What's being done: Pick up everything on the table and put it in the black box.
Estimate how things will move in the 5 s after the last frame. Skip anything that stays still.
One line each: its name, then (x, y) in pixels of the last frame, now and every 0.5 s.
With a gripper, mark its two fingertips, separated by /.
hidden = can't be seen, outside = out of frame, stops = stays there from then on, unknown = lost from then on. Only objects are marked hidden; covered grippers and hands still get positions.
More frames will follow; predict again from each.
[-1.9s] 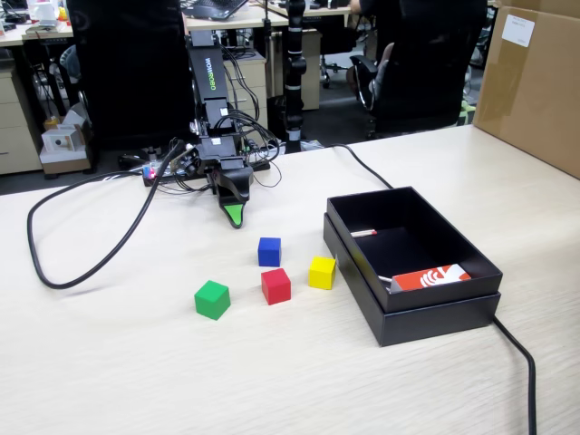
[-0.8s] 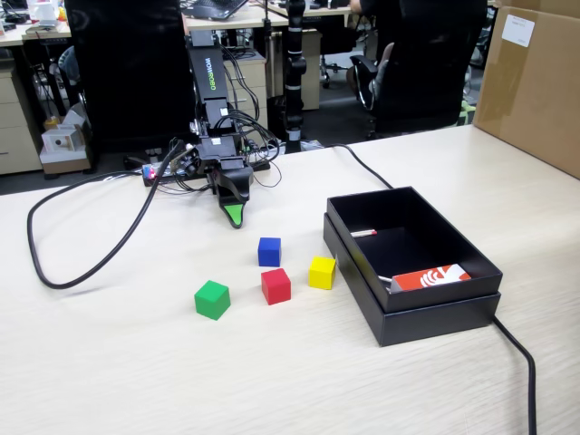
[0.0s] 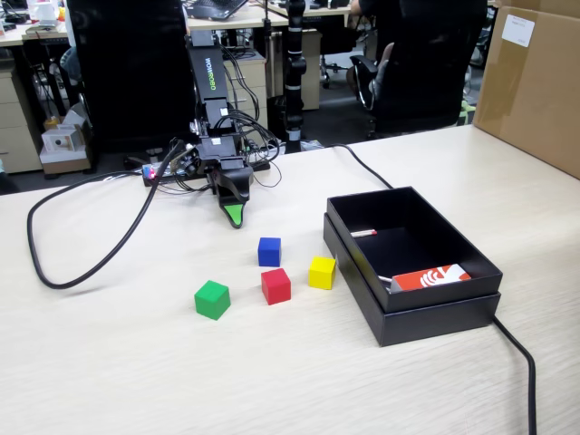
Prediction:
blue cube: (269, 252) (269, 252) (269, 252) (270, 247) (284, 228) (335, 224) (365, 233) (367, 243) stops
green cube: (212, 300) (212, 300) (212, 300) (212, 300) (212, 300) (212, 300) (212, 300) (212, 300) (212, 300) (212, 300) (242, 270)
black robot gripper: (237, 227)/(244, 200) (241, 224)/(247, 210) (250, 226)/(256, 226) (267, 243)/(275, 256) (281, 228)/(287, 240) (331, 224)/(342, 235) (359, 228)/(376, 239) (346, 218)/(368, 223) (278, 200)/(289, 195) (230, 254)/(231, 266) (239, 254)/(241, 269)

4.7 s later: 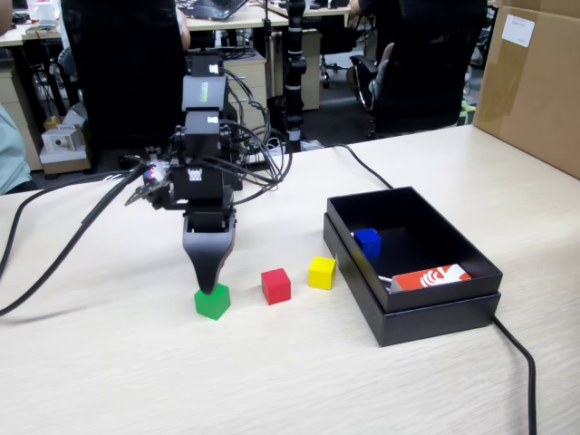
green cube: (212, 300) (262, 251) (312, 202) (351, 185) (373, 216) (391, 241) stops
red cube: (276, 286) (276, 286) (276, 286) (276, 286) (276, 286) (276, 286) (276, 286) (277, 284) (278, 274) (279, 264) (327, 246)
black robot gripper: (210, 275)/(208, 294) (258, 239)/(263, 252) (306, 203)/(318, 211) (342, 191)/(360, 196) (360, 214)/(380, 223) (361, 224)/(385, 233) (305, 199)/(326, 199) (270, 240)/(287, 257) (273, 250)/(284, 267) (275, 261)/(281, 276) (318, 243)/(336, 253)

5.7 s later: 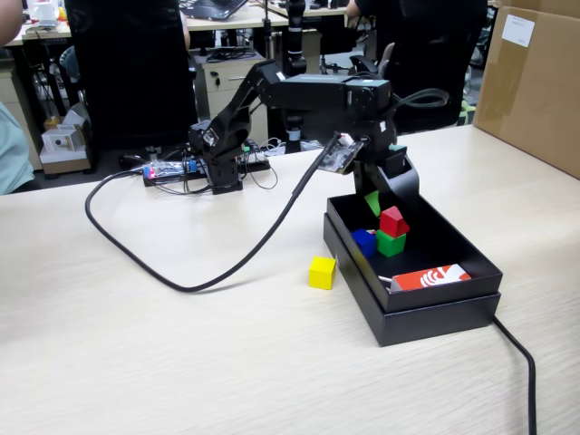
yellow cube: (322, 273) (322, 273) (322, 273) (331, 239) (346, 197) (357, 209) (367, 222) (371, 227) stops
black robot gripper: (380, 217)/(412, 220) (321, 226)/(335, 235) (310, 262)/(314, 284) (325, 239)/(333, 256) (336, 198)/(353, 205) (332, 191)/(355, 193) (329, 185)/(358, 181) (302, 192)/(326, 183) (260, 208)/(271, 194) (245, 221)/(250, 199) (246, 226)/(250, 199)

